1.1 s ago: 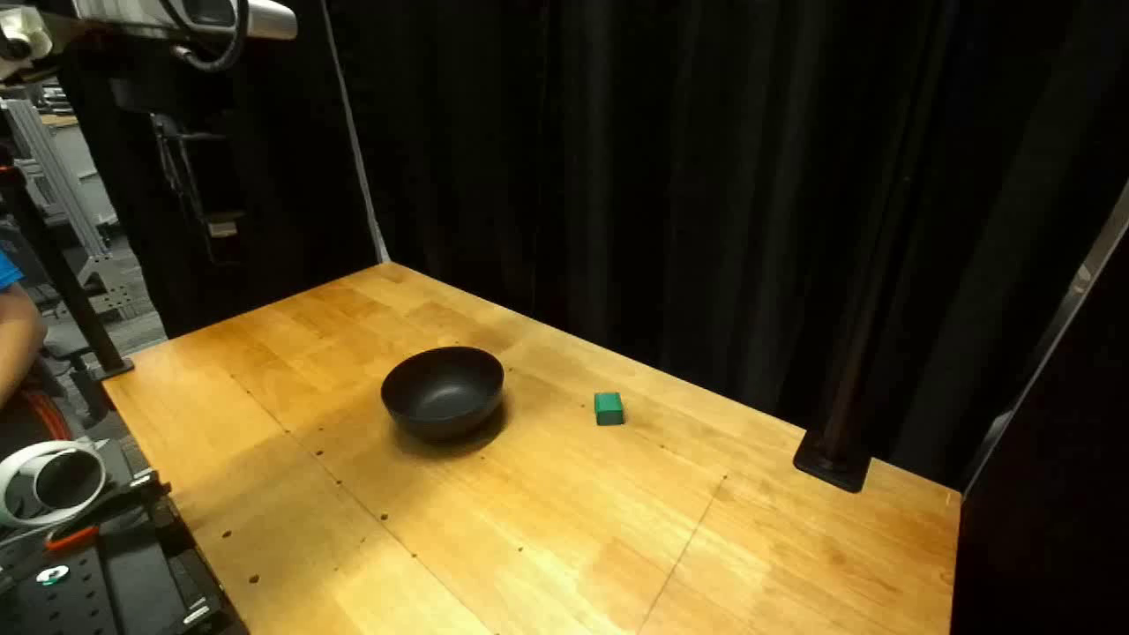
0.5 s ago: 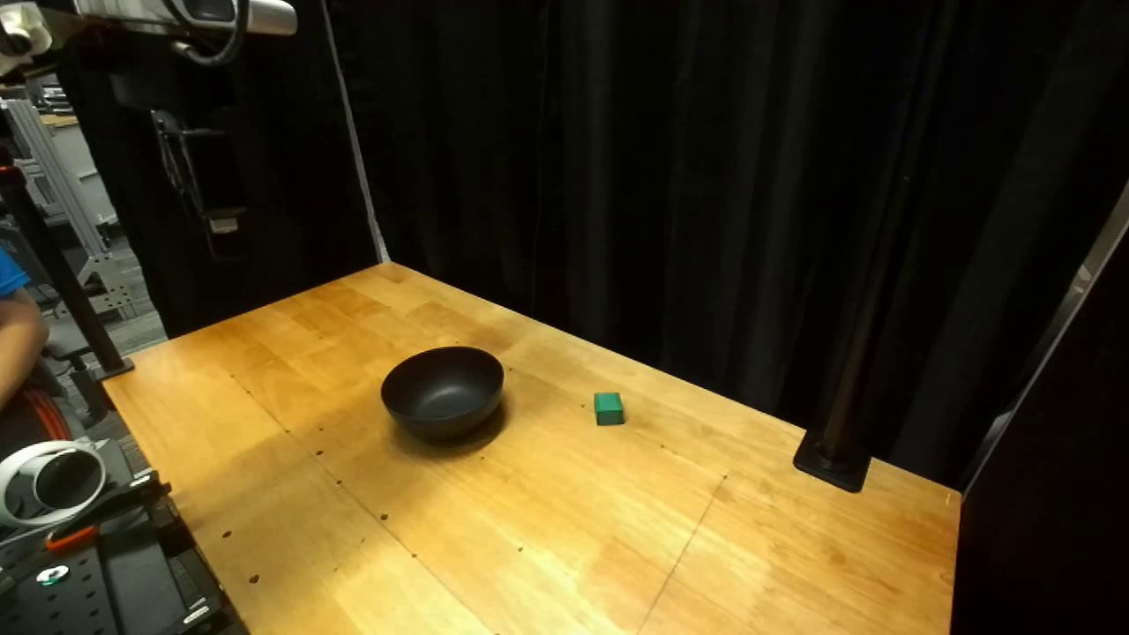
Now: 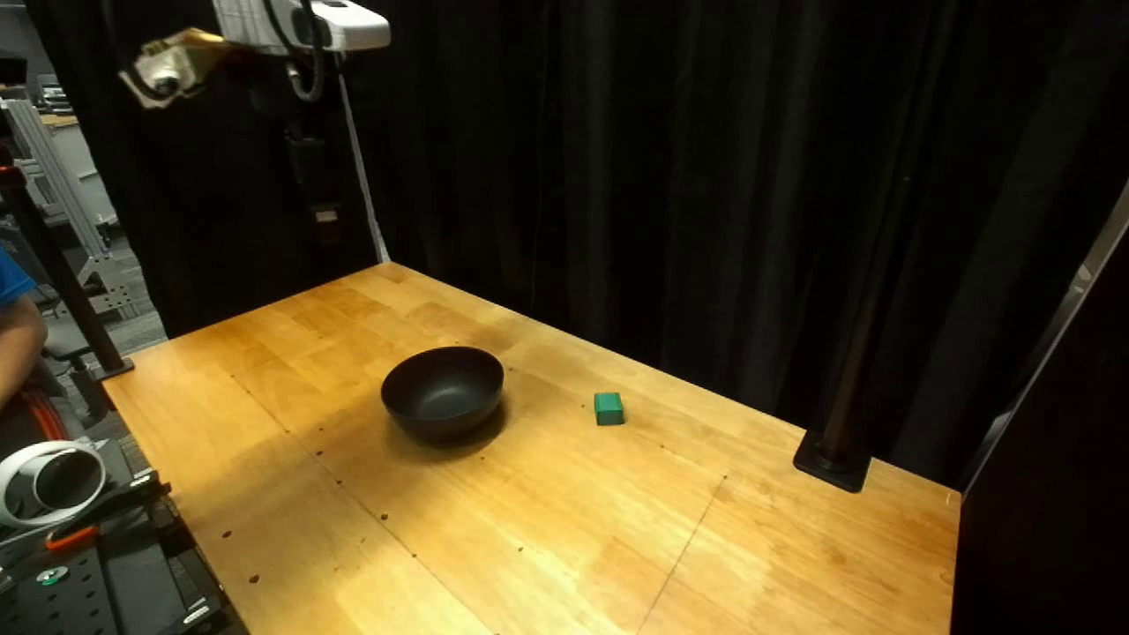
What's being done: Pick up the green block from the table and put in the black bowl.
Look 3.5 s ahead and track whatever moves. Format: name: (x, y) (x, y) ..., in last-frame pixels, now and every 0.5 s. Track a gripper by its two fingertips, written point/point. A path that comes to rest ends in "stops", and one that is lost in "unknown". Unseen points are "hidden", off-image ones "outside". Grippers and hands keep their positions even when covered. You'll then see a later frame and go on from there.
green block: (609, 409) (609, 409) (609, 409) (609, 409) (609, 409) (593, 403) (516, 371) (453, 346)
gripper: (336, 240)/(327, 210) (475, 261)/(478, 228) (566, 335)/(575, 300) (603, 399)/(614, 363) (607, 429)/(618, 395) (612, 428)/(619, 410) (567, 387)/(576, 369) (435, 372)/(450, 350)

